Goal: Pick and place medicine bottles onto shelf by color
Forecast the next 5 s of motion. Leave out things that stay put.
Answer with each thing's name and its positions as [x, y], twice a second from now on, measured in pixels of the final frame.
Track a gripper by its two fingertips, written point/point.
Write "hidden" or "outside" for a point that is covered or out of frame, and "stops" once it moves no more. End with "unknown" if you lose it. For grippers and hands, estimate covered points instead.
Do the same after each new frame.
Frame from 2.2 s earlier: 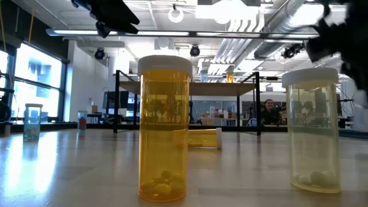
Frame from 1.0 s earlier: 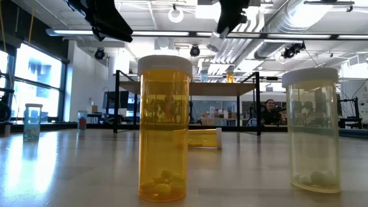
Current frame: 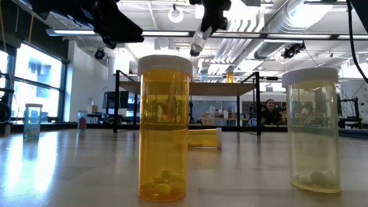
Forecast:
clear pill bottle: [200, 40] [179, 21] [174, 38] [172, 37] [172, 36] [173, 36] [174, 36] [168, 23] [162, 10] [161, 8] [161, 5]
robot's left gripper: [144, 39]/[143, 33] [145, 38]/[144, 31] [154, 39]/[152, 30] [170, 45]/[170, 38] [172, 46]/[173, 40] [172, 45]/[173, 41] [173, 45]/[174, 41] [173, 32]/[174, 28] [165, 18]/[165, 13] [164, 11]/[164, 5] [164, 12]/[164, 6]
robot's right gripper: [204, 31]/[205, 37] [184, 15]/[185, 22] [179, 30]/[180, 37] [177, 29]/[178, 36] [178, 29]/[178, 36] [177, 30]/[178, 37] outside/[176, 10] outside outside outside outside/[159, 3]

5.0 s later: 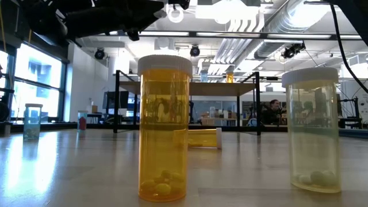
clear pill bottle: [161, 5] [161, 5] [163, 6] [170, 10] [173, 35] hidden hidden hidden hidden hidden hidden
robot's left gripper: [164, 12]/[164, 6] [164, 13]/[164, 6] [164, 15]/[164, 4] [163, 17]/[164, 6] [157, 16]/[157, 6] [150, 13]/[150, 2] [150, 13]/[149, 2] [150, 14]/[149, 3] [150, 14]/[149, 3] [150, 15]/[149, 4] [146, 32]/[150, 27]
robot's right gripper: outside/[159, 3] outside/[159, 2] outside/[160, 3] outside/[171, 1] [177, 24]/[177, 29] [167, 54]/[169, 57] [167, 62]/[170, 65] [168, 72]/[171, 74] [168, 73]/[172, 75] [168, 72]/[173, 75] [174, 54]/[178, 57]

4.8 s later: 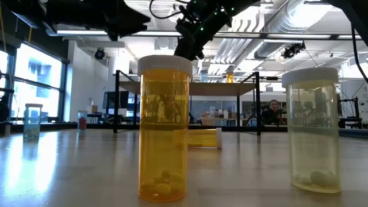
robot's left gripper: [147, 28]/[151, 21] [146, 32]/[150, 27] [146, 32]/[150, 27] [145, 32]/[150, 27] [145, 35]/[150, 29] [139, 44]/[142, 39] [114, 53]/[114, 47] [71, 68]/[67, 62] [37, 87]/[34, 80] [5, 106]/[5, 101] [9, 122]/[10, 121]
robot's right gripper: [171, 61]/[175, 65] [179, 54]/[182, 58] [178, 72]/[181, 74] [175, 71]/[178, 73] [183, 67]/[186, 70] [197, 56]/[197, 61] [200, 50]/[199, 56] stops

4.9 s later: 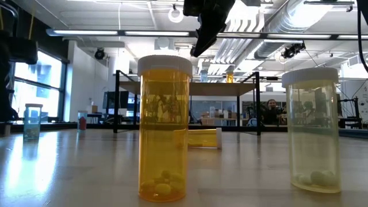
blue pill bottle: [32, 122] [32, 122] [32, 122] [34, 122] [36, 121] [38, 121] [46, 119] [64, 123] [81, 132] stops
robot's left gripper: [6, 120]/[7, 118] [11, 131]/[11, 135] [25, 131]/[27, 135] [29, 130]/[30, 133] [31, 130]/[32, 131] [31, 130]/[31, 131] [35, 129]/[34, 130] [46, 121]/[45, 121] [49, 129]/[49, 130] [80, 113]/[80, 112] [75, 125]/[74, 126]

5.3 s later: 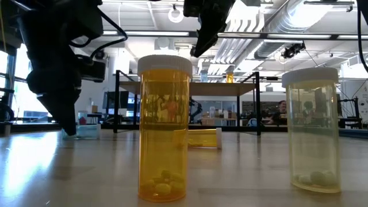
blue pill bottle: [81, 132] [81, 132] [106, 108] [130, 84] [183, 25] [185, 19] [185, 21] [185, 26] [185, 30] stops
robot's left gripper: [72, 133]/[72, 135] [72, 136]/[72, 137] [97, 128]/[96, 127] [157, 85]/[157, 81] [183, 37]/[182, 31] [186, 29]/[185, 25] [185, 33]/[184, 29] [185, 38]/[185, 34] stops
robot's right gripper: [198, 50]/[197, 56] [200, 50]/[199, 56] [206, 14]/[205, 21] [218, 26]/[216, 33] [198, 19]/[197, 26] outside/[191, 5] outside/[187, 7] [184, 9]/[182, 20] [185, 11]/[183, 21] [185, 15]/[184, 23] [185, 17]/[184, 23]

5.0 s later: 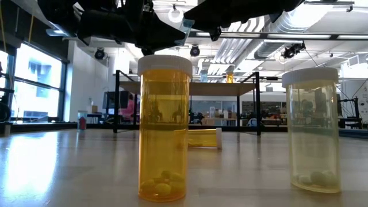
blue pill bottle: [185, 30] [185, 33] [198, 28] [208, 33] [202, 63] [205, 74] stops
robot's left gripper: [185, 40]/[185, 37] [183, 46]/[185, 39] [173, 34]/[175, 28] [157, 27]/[159, 21] [156, 27]/[158, 20] [156, 27]/[158, 20] [156, 27]/[158, 20] [156, 28]/[157, 22] [155, 32]/[156, 25] [155, 32]/[156, 25] [155, 35]/[155, 27]
robot's right gripper: [185, 17]/[184, 23] [185, 21]/[185, 26] [198, 18]/[200, 22] [205, 27]/[208, 30] [199, 57]/[202, 59] [201, 70]/[204, 71] [201, 71]/[205, 73] [200, 67]/[204, 69] [206, 54]/[210, 57] [213, 43]/[214, 49] [223, 55]/[223, 61]

